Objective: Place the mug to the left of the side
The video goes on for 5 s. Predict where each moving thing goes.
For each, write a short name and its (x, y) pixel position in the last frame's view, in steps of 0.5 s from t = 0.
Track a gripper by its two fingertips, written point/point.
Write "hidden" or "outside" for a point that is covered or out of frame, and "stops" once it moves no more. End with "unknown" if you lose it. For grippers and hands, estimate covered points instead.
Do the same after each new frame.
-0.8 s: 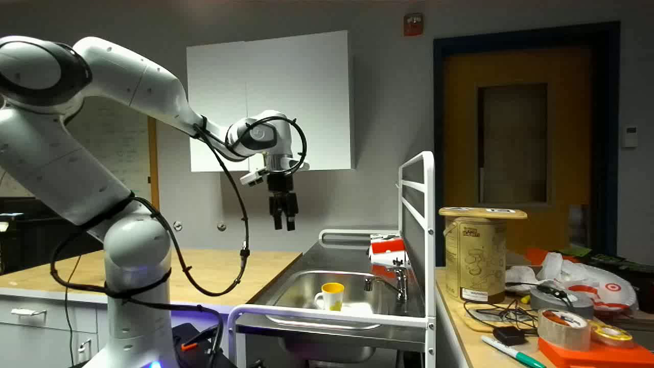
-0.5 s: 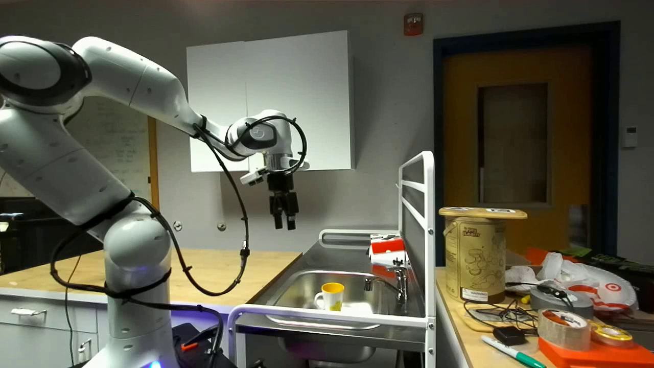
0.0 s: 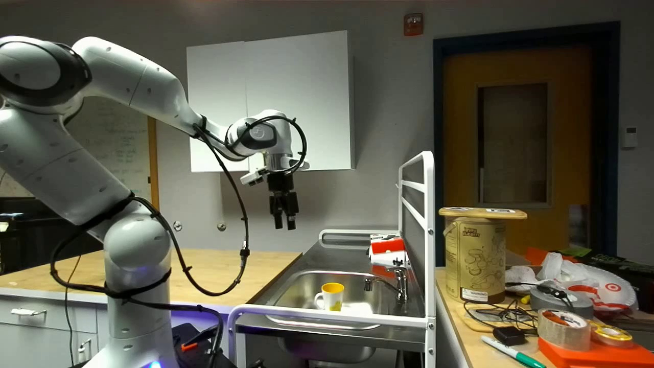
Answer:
gripper: (292, 229)/(280, 228) (292, 231)/(280, 230) (313, 230)/(300, 229) (335, 233)/(322, 233) (337, 233)/(324, 233) (339, 240)/(327, 238) (336, 272)/(328, 265) (338, 284)/(334, 278) (336, 291)/(333, 286) (329, 305)/(326, 301) (328, 302)/(328, 301)

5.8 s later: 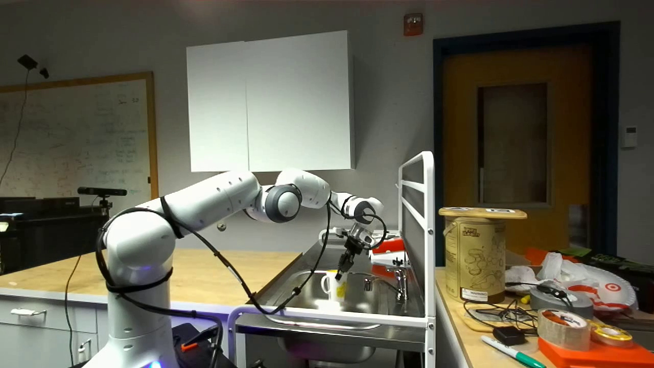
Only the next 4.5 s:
white and yellow mug: (335, 285) (338, 268) (338, 253) (330, 249) (327, 254) stops
gripper: (337, 280)/(337, 279) (343, 260)/(343, 260) (343, 247)/(343, 246) (334, 239)/(333, 238) (332, 247)/(331, 247) (333, 249)/(333, 248) (335, 249)/(335, 249) (336, 249)/(336, 249) (336, 256)/(333, 255) (335, 258)/(329, 254)

